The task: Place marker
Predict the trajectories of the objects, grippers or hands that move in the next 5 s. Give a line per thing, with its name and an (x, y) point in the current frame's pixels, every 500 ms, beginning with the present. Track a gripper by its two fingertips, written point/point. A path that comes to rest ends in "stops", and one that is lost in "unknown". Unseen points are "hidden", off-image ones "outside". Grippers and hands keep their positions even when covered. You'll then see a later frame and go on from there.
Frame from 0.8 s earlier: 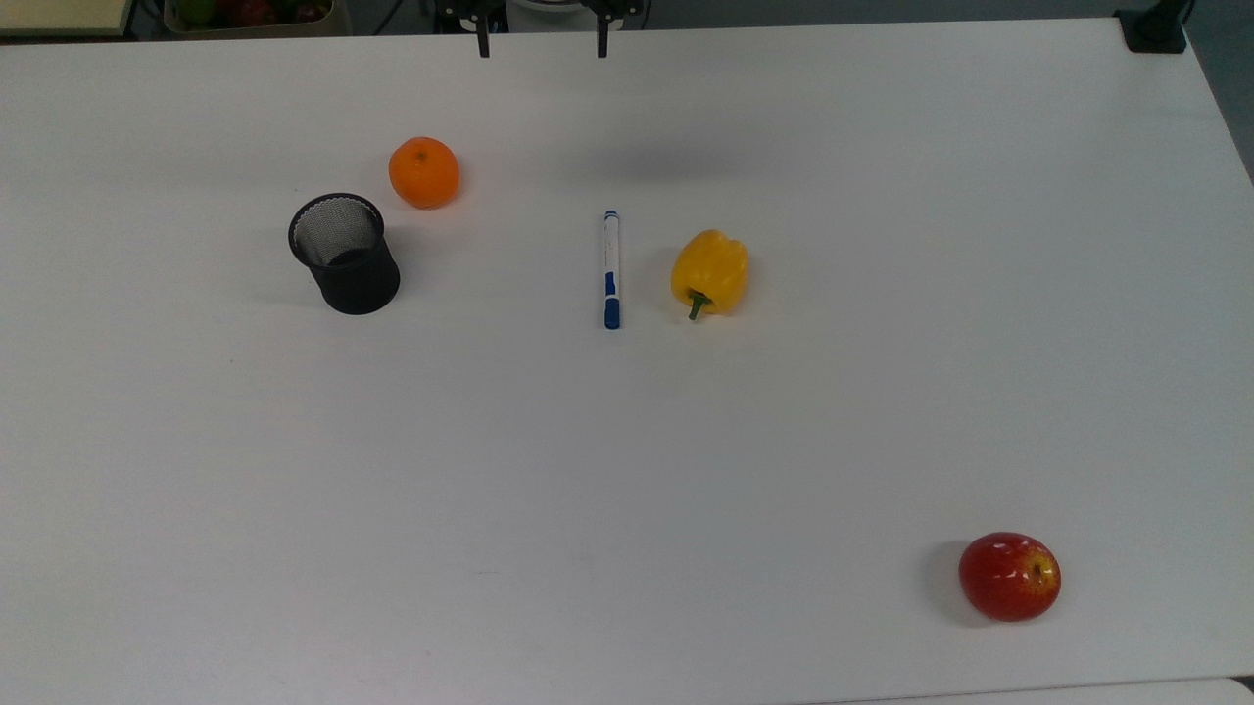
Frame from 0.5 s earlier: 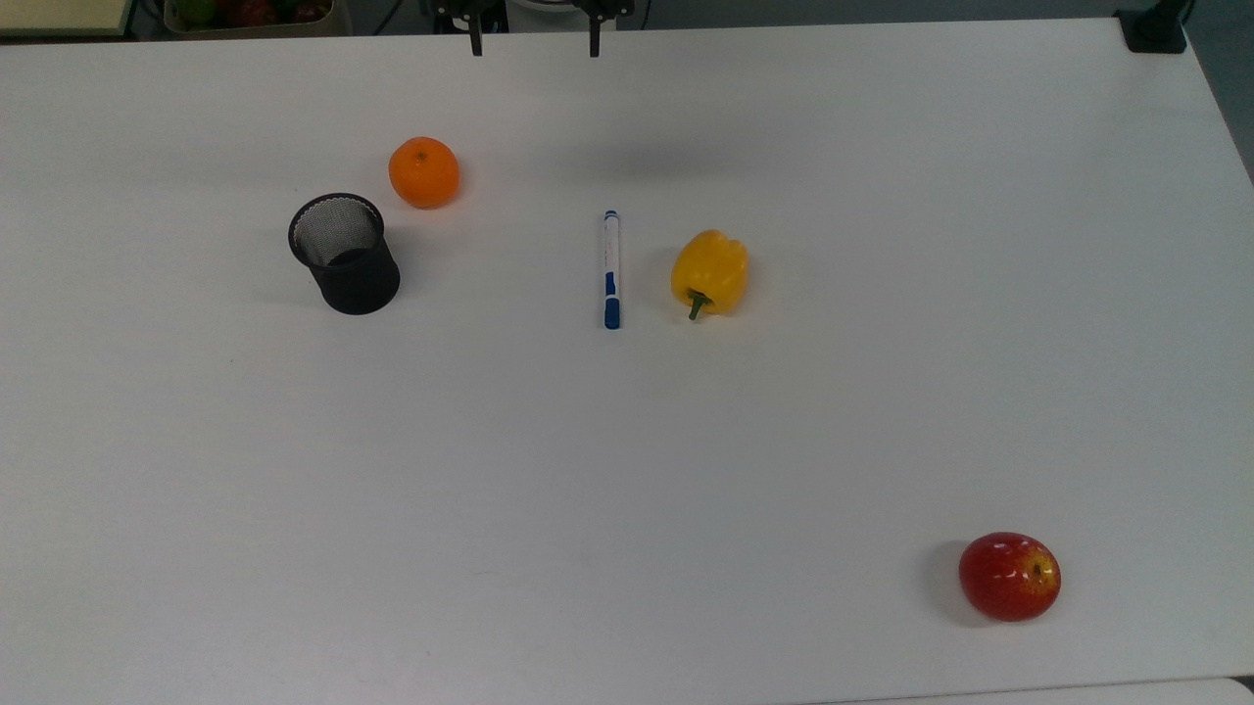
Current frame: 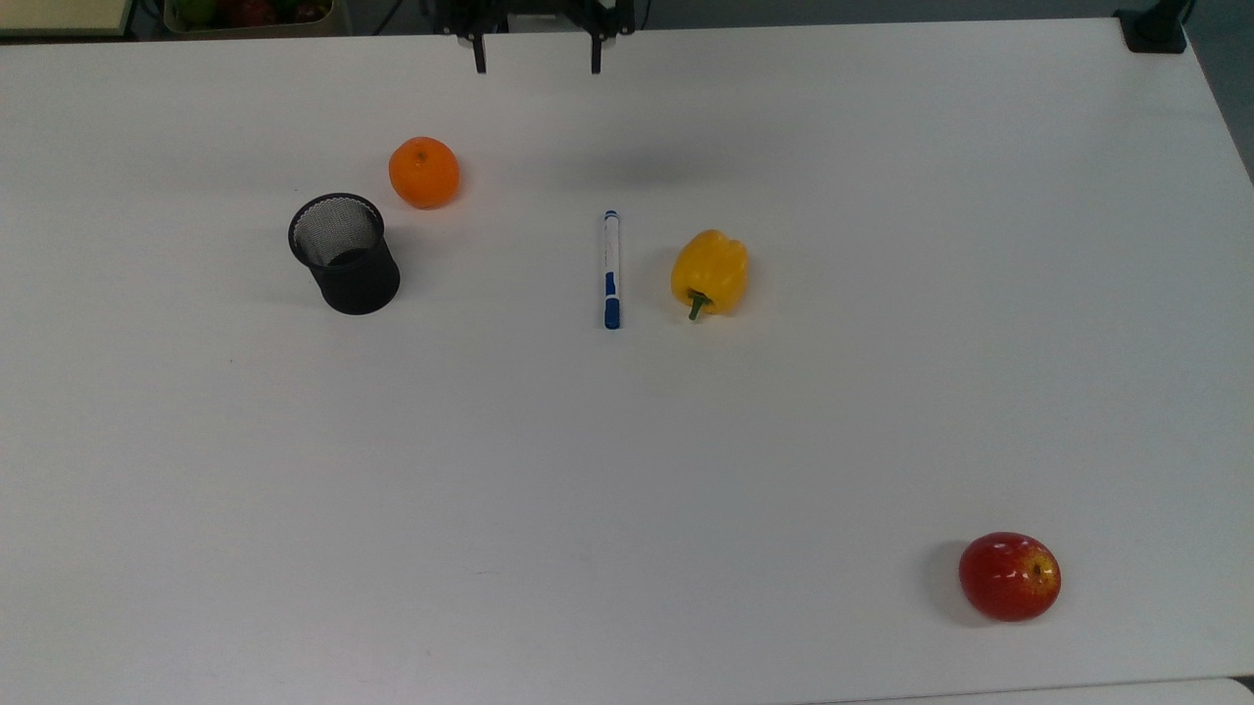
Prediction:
white marker with blue cap: (611, 270) (611, 270) (611, 270) (611, 270) (611, 270) (611, 270) (611, 270) (611, 269) (586, 238) (494, 210) (375, 200)
gripper: (487, 70)/(590, 70) (508, 155)/(602, 153) (521, 226)/(608, 223) (554, 270)/(635, 266) (575, 298)/(632, 297) (596, 302)/(626, 302) (603, 303)/(623, 303) (606, 304)/(620, 304) (593, 275)/(608, 275) (493, 225)/(510, 227) (351, 223)/(368, 228)

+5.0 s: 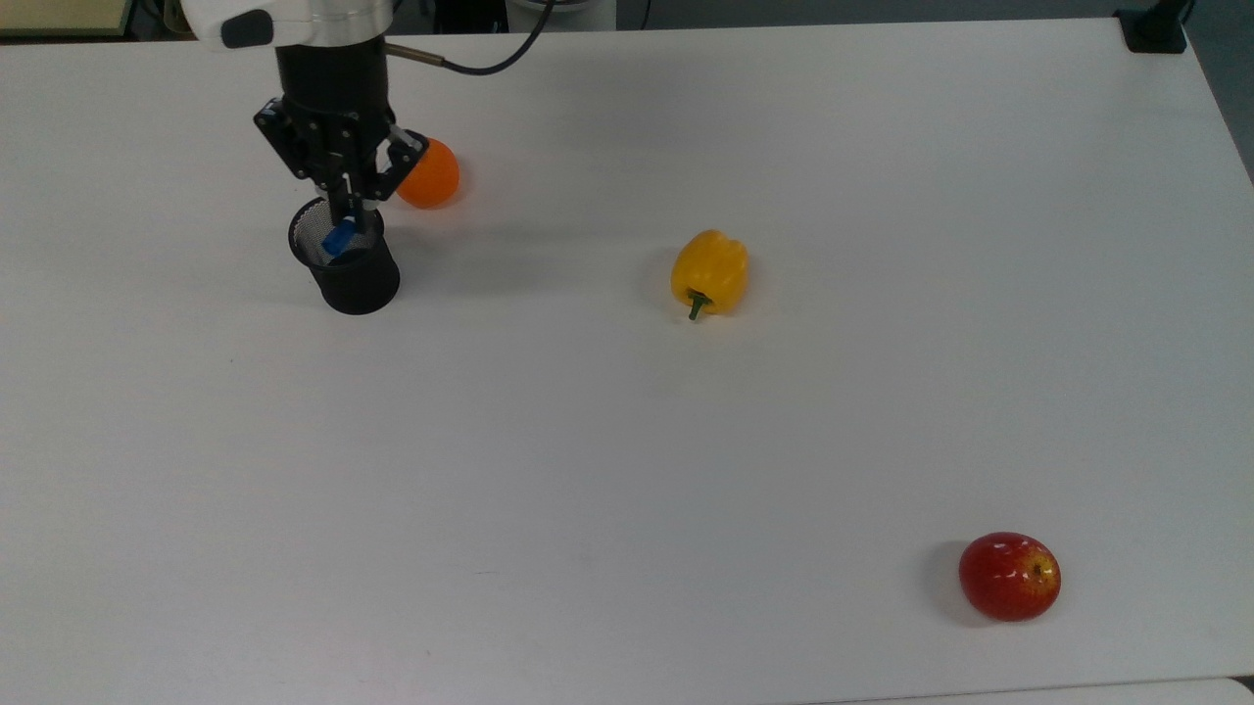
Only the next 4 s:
white marker with blue cap: (368, 202) (318, 235) (306, 248) (316, 257) (330, 255) (339, 254) stops
gripper: (345, 225)/(362, 229) (290, 256)/(307, 261) (278, 266)/(294, 272) (289, 278)/(305, 284) (282, 276)/(313, 287) (254, 256)/(340, 287) (319, 271)/(414, 294) (446, 199)/(547, 211) (470, 74)/(576, 81)

